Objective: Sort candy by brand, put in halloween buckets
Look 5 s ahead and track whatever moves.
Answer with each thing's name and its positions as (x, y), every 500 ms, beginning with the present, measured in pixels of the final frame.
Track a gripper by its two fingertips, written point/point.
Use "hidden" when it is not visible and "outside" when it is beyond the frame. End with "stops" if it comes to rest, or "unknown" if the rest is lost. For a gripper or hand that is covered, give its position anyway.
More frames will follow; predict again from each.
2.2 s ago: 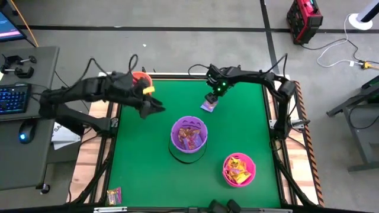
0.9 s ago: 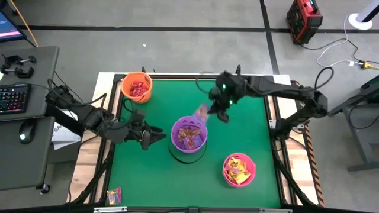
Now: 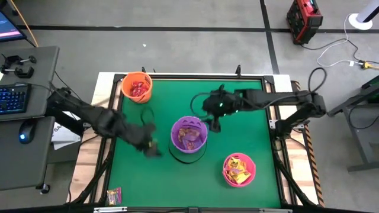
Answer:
purple and brown candy packet: (114, 196) (114, 196) (114, 196) (114, 196) hidden (174, 136) (184, 130) (192, 129) (194, 133) (195, 137) (195, 137)
robot's left gripper: (159, 151)/(163, 155) (118, 197)/(123, 205) (113, 190)/(116, 198) (112, 187)/(115, 195) (112, 193)/(112, 194) (152, 170)/(152, 170) (185, 116)/(185, 116) (191, 125)/(193, 129) (179, 96)/(181, 102) (165, 108)/(165, 108) (155, 114)/(155, 114)
robot's right gripper: (201, 123)/(201, 111) (207, 107)/(210, 96) (207, 107)/(210, 96) (207, 107)/(211, 96) (209, 108)/(212, 97) (209, 107)/(212, 96) (209, 104)/(213, 94) (223, 97)/(229, 87) (233, 100)/(238, 90) (239, 109)/(240, 108) (241, 118)/(241, 118)

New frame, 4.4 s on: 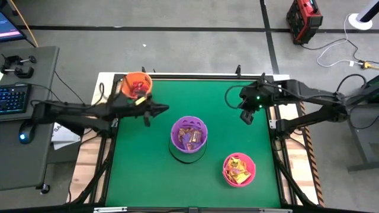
robot's left gripper: (170, 107)/(170, 107) (155, 113)/(155, 113) (155, 114)/(155, 114) (151, 113)/(151, 114) (147, 113)/(147, 113) (149, 118)/(149, 118) (149, 118)/(149, 118) (149, 118)/(149, 118) (149, 124)/(149, 124) stops
robot's right gripper: (239, 107)/(239, 106) (239, 117)/(239, 117) (243, 121)/(243, 121) (246, 119)/(246, 119) (240, 122)/(240, 122) (238, 126)/(238, 126) stops

